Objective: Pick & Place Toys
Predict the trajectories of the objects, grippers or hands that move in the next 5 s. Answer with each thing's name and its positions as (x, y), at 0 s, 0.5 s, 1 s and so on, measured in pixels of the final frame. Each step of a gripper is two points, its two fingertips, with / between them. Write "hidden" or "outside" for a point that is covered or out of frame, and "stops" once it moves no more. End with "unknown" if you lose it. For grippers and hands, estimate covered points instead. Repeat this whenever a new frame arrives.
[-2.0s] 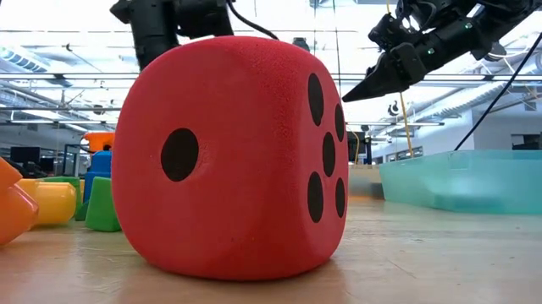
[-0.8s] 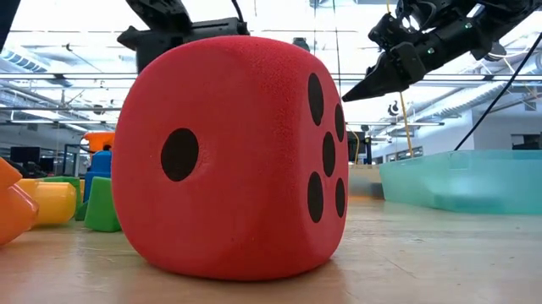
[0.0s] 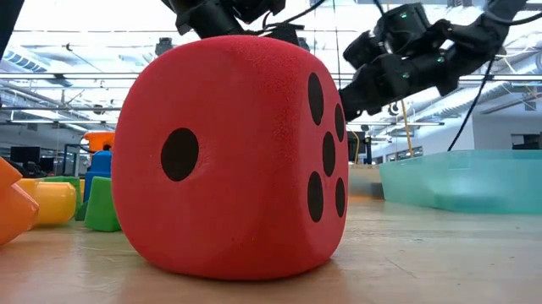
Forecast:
robot's left gripper: (294, 113)/(297, 111) (293, 115)/(296, 114) (298, 108)/(306, 102) (295, 95)/(312, 77) (295, 93)/(314, 77) (293, 94)/(313, 78) (272, 49)/(288, 23) (149, 113)/(179, 91) (28, 145)/(88, 147) (37, 179)/(95, 187) (105, 181)/(130, 182)
robot's right gripper: (318, 109)/(311, 118) (299, 109)/(294, 114) (306, 119)/(306, 120) (369, 142)/(370, 142) (377, 153)/(383, 152) (370, 147)/(380, 148) (361, 111)/(365, 120) (357, 101)/(359, 110) (356, 100)/(358, 110) (353, 89)/(353, 100) (352, 81)/(350, 93)

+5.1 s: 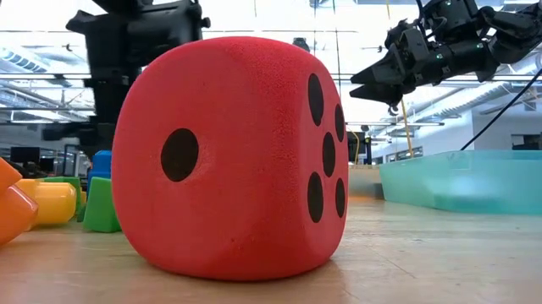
yellow block: hidden hidden hidden hidden hidden hidden hidden (349, 155) hidden (350, 189) (350, 189)
robot's left gripper: (124, 181)/(144, 181) (213, 169)/(228, 163) (283, 120)/(289, 106) (292, 94)/(294, 76) (294, 89)/(296, 70) (298, 71)/(301, 32) (289, 50)/(296, 21) (250, 102)/(258, 82) (247, 112)/(255, 95) (242, 109)/(242, 90) (147, 120)/(145, 100)
robot's right gripper: (352, 80)/(350, 93) (354, 85)/(351, 94) (338, 116)/(331, 109) (294, 114)/(287, 104) (293, 94)/(287, 88) (300, 110)/(296, 109) (333, 120)/(335, 120) (343, 151)/(345, 152) (328, 140)/(334, 145) (326, 99)/(329, 110) (329, 105)/(330, 115)

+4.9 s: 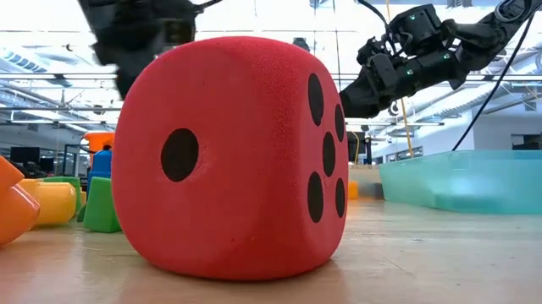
robot's left gripper: (169, 108)/(167, 86) (128, 158)/(127, 151) (150, 189)/(153, 191) (232, 166)/(240, 166) (227, 141)/(238, 130) (157, 131)/(157, 129) (149, 130)/(160, 121) (163, 129)/(177, 110) (170, 177)/(174, 171) (180, 179)/(183, 177) (207, 144)/(211, 138)
robot's right gripper: (329, 104)/(330, 114) (330, 107)/(331, 117) (330, 108)/(331, 117) (331, 109)/(332, 118) (331, 110)/(332, 119) (334, 114)/(334, 123) stops

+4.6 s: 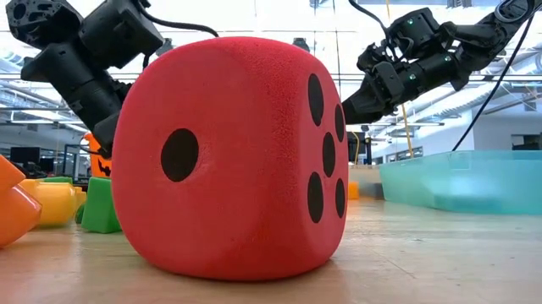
large blue block: hidden hidden hidden hidden (329, 75) (328, 75) (327, 74) (334, 77) (340, 89) hidden hidden
robot's left gripper: (181, 179)/(182, 178) (217, 131)/(221, 125) (250, 94)/(255, 88) (272, 70)/(277, 62) (314, 72)/(319, 66) (315, 72)/(321, 66) (315, 73)/(320, 67) (288, 62)/(295, 49) (232, 65)/(234, 51) (188, 84)/(190, 70) (180, 97)/(183, 83)
robot's right gripper: (333, 113)/(333, 122) (334, 115)/(333, 121) (337, 99)/(329, 112) (334, 86)/(325, 101) (334, 80)/(323, 95) (330, 73)/(319, 86) (320, 86)/(317, 90) (326, 89)/(324, 93) (337, 100)/(337, 103) (337, 122)/(339, 125) (317, 161)/(320, 163)

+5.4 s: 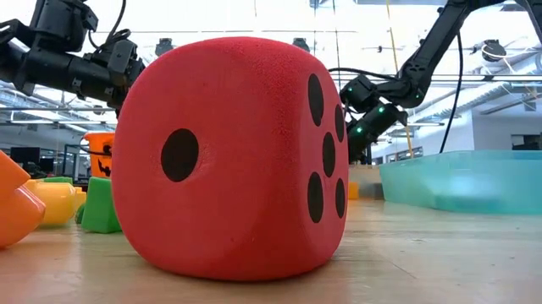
robot's left gripper: (180, 98)/(183, 84) (182, 91)/(185, 75) (181, 93)/(185, 73) (198, 72)/(195, 51) (214, 134)/(209, 121) (210, 171)/(209, 171) (226, 129)/(235, 124) (211, 175)/(221, 171) (211, 178)/(222, 179) (217, 181)/(220, 181) (284, 111)/(287, 109)
robot's right gripper: (319, 172)/(324, 174) (319, 149)/(328, 152) (347, 73)/(339, 88) (361, 75)/(351, 90) (361, 76)/(351, 90) (361, 76)/(351, 90) (362, 77)/(351, 91) (362, 79)/(352, 92) (362, 79)/(351, 92) (362, 79)/(351, 92) (357, 95)/(348, 107)

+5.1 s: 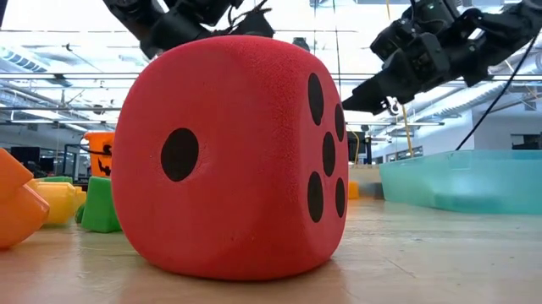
small blue block: hidden hidden hidden hidden hidden (371, 151) (385, 160) hidden hidden hidden hidden
large green block: (53, 195) (53, 195) (53, 195) (53, 195) (53, 195) (53, 195) (53, 195) (53, 195) (53, 195) (49, 184) (42, 167)
robot's left gripper: (295, 98)/(298, 95) (303, 88)/(305, 84) (302, 89)/(305, 85) (305, 83)/(311, 73) (300, 52)/(306, 38) (299, 52)/(306, 38) (299, 52)/(306, 39) (297, 53)/(304, 38) (162, 113)/(173, 91) (40, 153)/(50, 149) (12, 199)/(24, 200)
robot's right gripper: (352, 93)/(341, 105) (316, 91)/(307, 107) (308, 92)/(302, 101) (306, 96)/(306, 96) (325, 91)/(325, 91) (374, 147)/(374, 147) (388, 160)/(390, 160) (388, 159)/(398, 159) (378, 153)/(388, 156) (376, 152)/(386, 155) (371, 148)/(380, 152)

